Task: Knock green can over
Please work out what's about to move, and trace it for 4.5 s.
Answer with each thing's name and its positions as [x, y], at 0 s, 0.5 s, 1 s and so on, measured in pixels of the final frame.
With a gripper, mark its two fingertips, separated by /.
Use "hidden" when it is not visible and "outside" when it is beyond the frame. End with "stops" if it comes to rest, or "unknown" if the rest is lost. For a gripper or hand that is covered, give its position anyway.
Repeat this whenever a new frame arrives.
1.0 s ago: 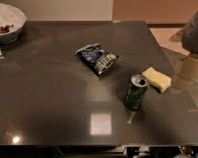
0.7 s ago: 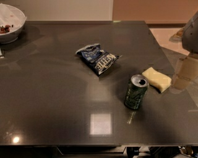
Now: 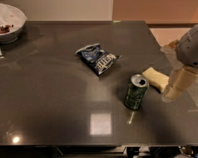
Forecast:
green soda can: [136, 92] [136, 92] [136, 92] [136, 92] [135, 92] [134, 92] [130, 91] [126, 92] [122, 94] [121, 95]
robot gripper: [161, 49]/[166, 101] [151, 58]/[154, 107] [143, 63]/[146, 110] [137, 69]/[140, 106] [132, 75]/[134, 102] [127, 80]/[128, 99] [122, 80]/[123, 99] [118, 82]/[118, 101] [117, 87]/[117, 105] [116, 89]/[115, 106]

